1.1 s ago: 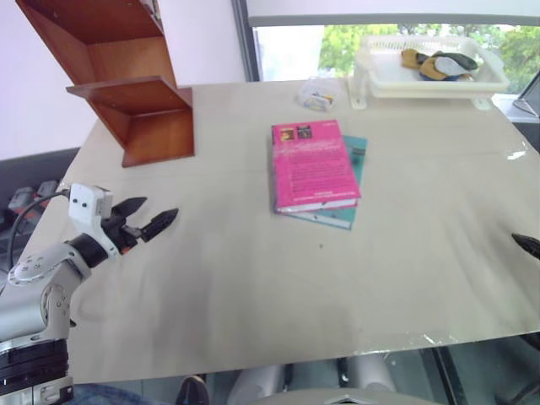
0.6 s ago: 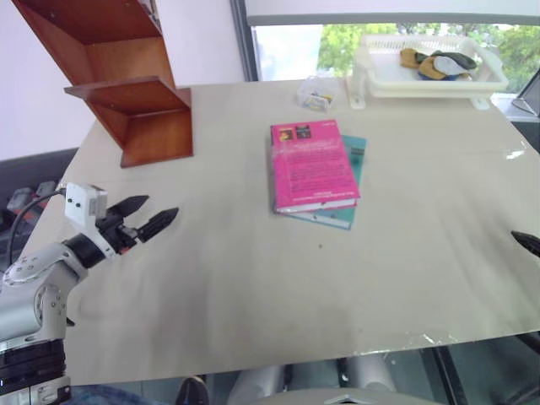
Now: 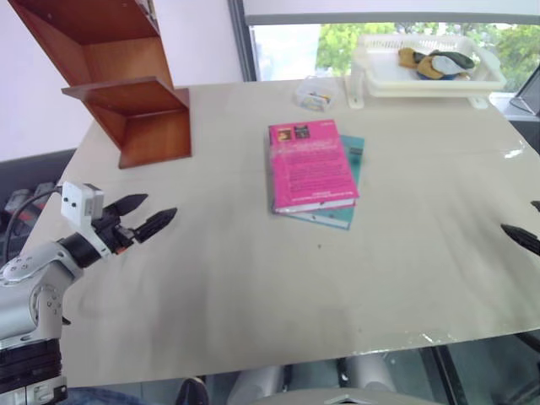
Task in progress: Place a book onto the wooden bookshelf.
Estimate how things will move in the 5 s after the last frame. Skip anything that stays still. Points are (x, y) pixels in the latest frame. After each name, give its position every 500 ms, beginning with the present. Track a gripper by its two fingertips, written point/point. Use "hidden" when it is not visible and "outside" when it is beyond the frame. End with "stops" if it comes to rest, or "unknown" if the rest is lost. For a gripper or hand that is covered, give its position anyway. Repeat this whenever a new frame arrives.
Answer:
pink book: (311, 165) (310, 164) (303, 164) (289, 166) (265, 174) (247, 188) (240, 198) (241, 200) (248, 198) (256, 195) (269, 192)
teal book: (319, 176) (319, 175) (312, 175) (303, 176) (280, 183) (263, 194) (257, 203) (259, 205) (266, 204) (271, 202) (273, 200)
left gripper: (148, 195)/(177, 208) (164, 181)/(185, 213) (152, 174)/(174, 212) (147, 177)/(171, 217) (141, 179)/(166, 218) (133, 178)/(160, 217) (133, 183)/(160, 222) (146, 194)/(163, 224) (168, 208)/(170, 223) (193, 213)/(184, 219) (233, 187)/(226, 202)
right gripper: (500, 224)/(531, 202) (404, 150)/(435, 138) (357, 148)/(373, 146) (324, 158)/(334, 155) (307, 186)/(323, 174) (297, 214)/(306, 190) (301, 241)/(300, 212) (328, 247)/(324, 213) (369, 242)/(367, 203) (403, 239)/(404, 195) (411, 245)/(414, 195)

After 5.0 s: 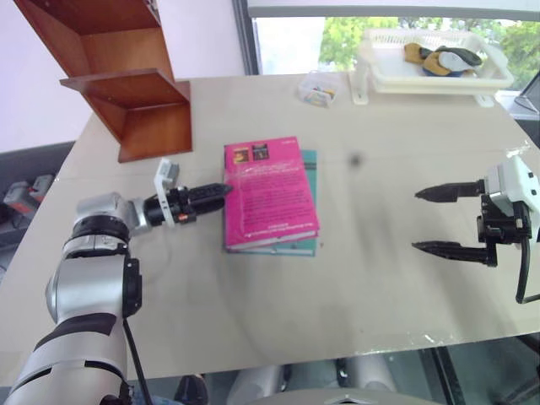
pink book: (269, 192) (270, 192) (267, 187) (263, 158) (276, 93) (236, 63) (197, 32) (139, 34) (128, 51) (117, 65) (111, 68)
left gripper: (233, 187)/(226, 202) (241, 184)/(233, 200) (234, 181)/(229, 191) (225, 155)/(220, 163) (230, 90)/(220, 92) (201, 58)/(195, 64) (173, 26)/(170, 36) (122, 19)/(120, 36) (105, 31)/(104, 53) (98, 51)/(101, 81) (133, 105)/(152, 147)
right gripper: (411, 245)/(414, 195) (416, 246)/(421, 197) (412, 247)/(417, 197) (415, 231)/(420, 183) (447, 189)/(449, 145) (475, 167)/(467, 128) (503, 145)/(485, 111) (518, 132)/(497, 100) (516, 131)/(499, 101) (515, 134)/(501, 104) (514, 147)/(504, 119)

